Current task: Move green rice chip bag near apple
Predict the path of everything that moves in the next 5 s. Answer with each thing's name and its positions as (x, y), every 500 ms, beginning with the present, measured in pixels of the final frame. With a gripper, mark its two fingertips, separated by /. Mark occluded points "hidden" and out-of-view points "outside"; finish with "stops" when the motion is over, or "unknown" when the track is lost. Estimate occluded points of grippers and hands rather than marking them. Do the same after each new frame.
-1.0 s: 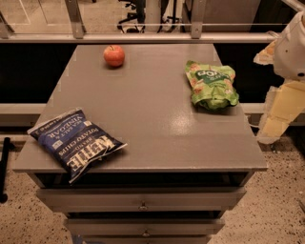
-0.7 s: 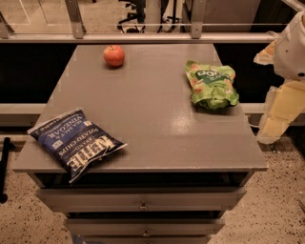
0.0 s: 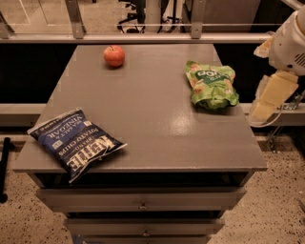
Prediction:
green rice chip bag: (212, 85) (212, 85) (212, 85) (212, 85) (211, 85) (212, 79) (217, 65) (218, 55) (210, 51) (188, 45) (172, 42)
robot gripper: (254, 122)/(255, 53) (235, 110)/(249, 53) (215, 106)/(240, 59) (206, 108)/(229, 67) (202, 106)/(218, 79) (202, 98)/(210, 84) (207, 82)/(213, 72) (208, 70)/(212, 63) (201, 66)/(205, 59) (180, 61)/(185, 54) (165, 58)/(169, 51)

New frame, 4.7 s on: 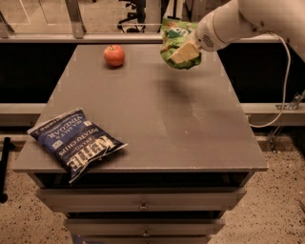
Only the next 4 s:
green rice chip bag: (181, 43) (167, 41) (154, 39) (146, 41) (142, 44) (141, 45) (141, 48) (140, 51) (140, 51)
robot gripper: (173, 60)/(178, 52) (161, 58)/(165, 51) (149, 56)/(152, 49) (141, 57)/(145, 51) (137, 60)/(141, 52) (136, 60)/(140, 53) (135, 64)/(144, 43) (142, 67)/(156, 30) (167, 62)/(183, 20)

